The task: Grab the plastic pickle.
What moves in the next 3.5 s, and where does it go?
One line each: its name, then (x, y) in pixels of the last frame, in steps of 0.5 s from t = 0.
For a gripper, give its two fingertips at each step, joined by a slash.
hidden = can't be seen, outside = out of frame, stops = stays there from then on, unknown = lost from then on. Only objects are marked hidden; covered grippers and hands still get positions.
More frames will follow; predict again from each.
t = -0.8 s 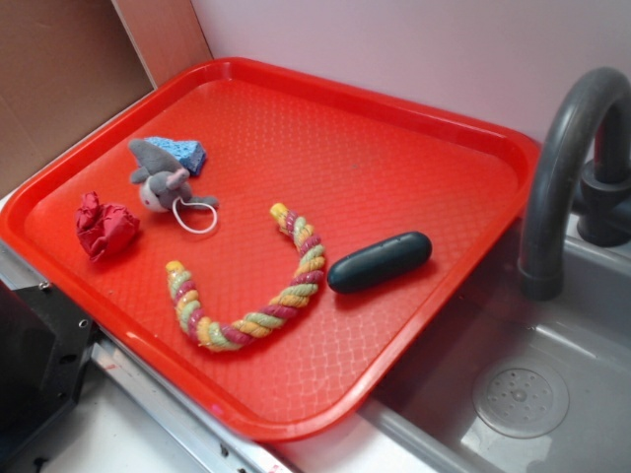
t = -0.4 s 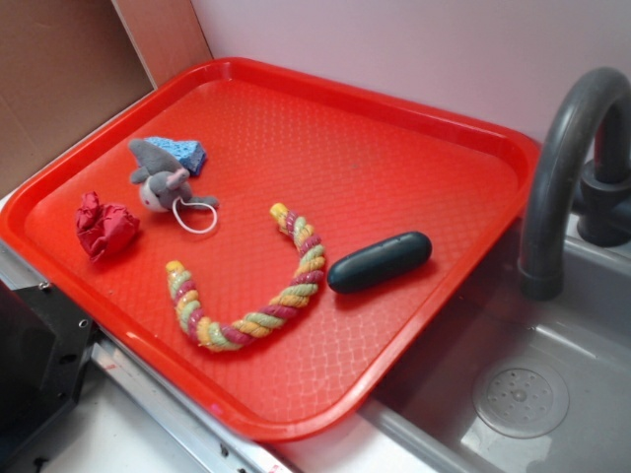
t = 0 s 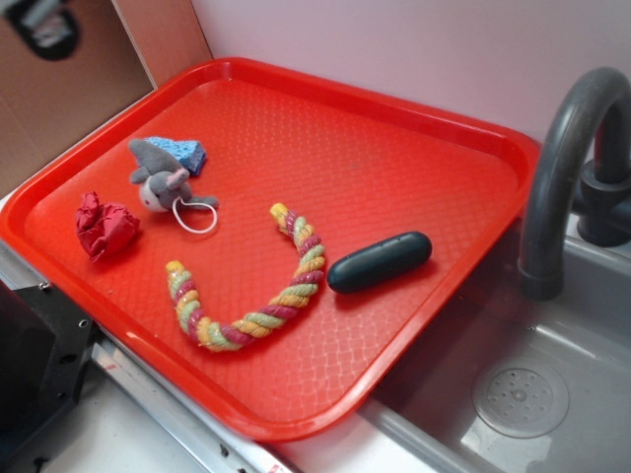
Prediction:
dark green plastic pickle: (380, 262) (380, 262) (380, 262) (380, 262) (380, 262) (385, 255) (389, 247) (393, 241)
robot's right gripper: outside/(63, 19) (217, 40)/(242, 81) (306, 130)/(339, 178) (339, 187)/(367, 238) (342, 220)/(365, 275) (354, 227)/(374, 280) (363, 239)/(373, 272) (332, 180)/(348, 210)

